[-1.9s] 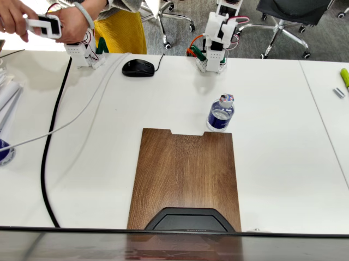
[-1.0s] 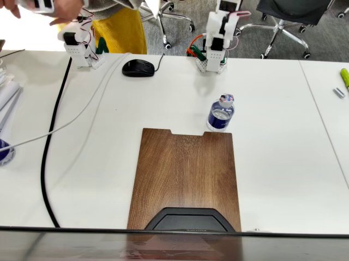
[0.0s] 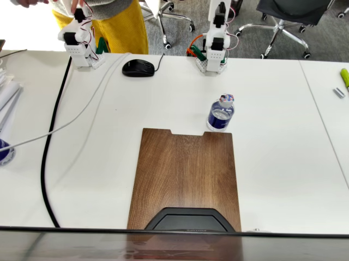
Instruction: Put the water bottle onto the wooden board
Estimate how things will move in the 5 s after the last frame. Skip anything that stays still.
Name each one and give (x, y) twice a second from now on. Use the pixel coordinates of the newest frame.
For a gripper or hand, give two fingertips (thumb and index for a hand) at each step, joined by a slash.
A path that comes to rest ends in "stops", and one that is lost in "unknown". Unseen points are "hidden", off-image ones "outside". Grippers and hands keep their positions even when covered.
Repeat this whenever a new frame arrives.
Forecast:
hand on the left: (26, 7)/(47, 2) (36, 11)/(43, 13) (36, 28)/(47, 21) (25, 14)/(45, 8) outside outside outside (47, 62)/(42, 50) (65, 66)/(60, 54) (65, 70)/(61, 60) (72, 71)/(67, 61)
hand on the right: (82, 5)/(73, 13) (55, 7)/(63, 14) (52, 32)/(58, 36) outside outside (55, 2)/(71, 15) (60, 6)/(77, 22) (66, 10)/(82, 27) (72, 10)/(84, 26) (74, 11)/(83, 25) (75, 9)/(82, 18)
gripper: outside (222, 14)/(230, 14) (219, 46)/(229, 47) (221, 46)/(234, 47) outside outside (229, 17)/(253, 17) (213, 87)/(230, 90) (235, 85)/(252, 88) (228, 89)/(244, 92) (228, 86)/(244, 89)

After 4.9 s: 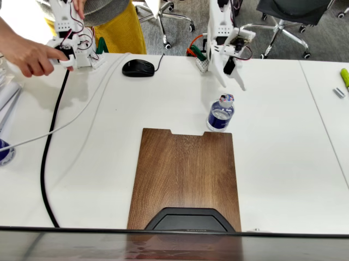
hand on the left: (71, 70)/(67, 59) (72, 76)/(68, 67) (73, 81)/(70, 73) (75, 81)/(70, 73) (73, 82)/(68, 74) (59, 70)/(65, 71) (58, 65)/(69, 66) (61, 71)/(71, 72) (64, 77)/(74, 77) (65, 82)/(76, 82) (65, 84)/(72, 85)
hand on the right: (75, 9)/(82, 18) (75, 9)/(81, 18) (75, 9)/(80, 18) (74, 8)/(78, 17) (72, 7)/(75, 16) (73, 7)/(76, 15) (73, 7)/(76, 15) (70, 7)/(74, 16) (68, 7)/(73, 17) stops
gripper: (228, 87)/(244, 90) (223, 85)/(240, 88) (220, 95)/(237, 98) (219, 94)/(243, 100) (213, 97)/(241, 102) (213, 98)/(236, 106) (217, 90)/(244, 97) (216, 86)/(254, 95) (213, 97)/(250, 104) (220, 104)/(256, 109) (221, 108)/(249, 112)

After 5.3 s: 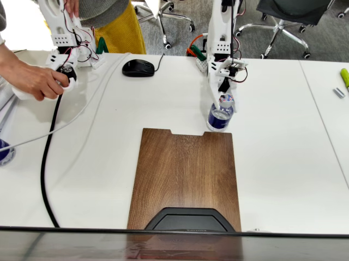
water bottle with blue label: (221, 113) (218, 114) (216, 109) (204, 124) (191, 139) (192, 151) (193, 154) (193, 156) stops
hand on the left: (64, 84)/(67, 86) (64, 79)/(65, 82) (44, 61)/(41, 64) outside outside outside outside outside (3, 93)/(3, 94) (5, 81)/(3, 67) (24, 72)/(19, 74)
hand on the right: (66, 7)/(71, 18) (66, 7)/(72, 18) (67, 3)/(70, 13) (61, 8)/(60, 26) (55, 14)/(50, 39) (38, 12)/(51, 49) (34, 8)/(49, 47) (34, 4)/(47, 43) (40, 3)/(51, 34) (54, 4)/(61, 20) (68, 4)/(79, 16)
gripper: (221, 110)/(236, 112) (223, 110)/(232, 111) (221, 101)/(230, 102) (205, 106)/(216, 108) (189, 128)/(199, 131) (186, 141)/(196, 143) (185, 144)/(196, 147) (183, 138)/(227, 153) (178, 126)/(222, 142) (182, 109)/(186, 110) (199, 90)/(199, 90)

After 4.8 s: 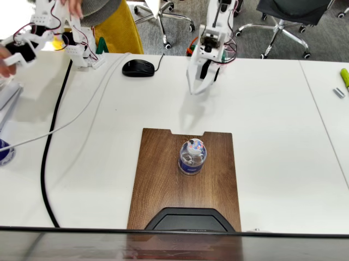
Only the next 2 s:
hand on the left: (13, 73)/(8, 76) (39, 71)/(35, 73) (41, 63)/(36, 64) (30, 44)/(34, 43) (19, 25)/(31, 22)
hand on the right: (63, 3)/(72, 14) (75, 5)/(89, 20) (82, 12)/(86, 21) (87, 10)/(92, 23) (92, 8)/(99, 25)
gripper: (193, 95)/(193, 95) (206, 84)/(206, 84) (211, 75)/(211, 75) (215, 49)/(215, 49) (219, 24)/(219, 24)

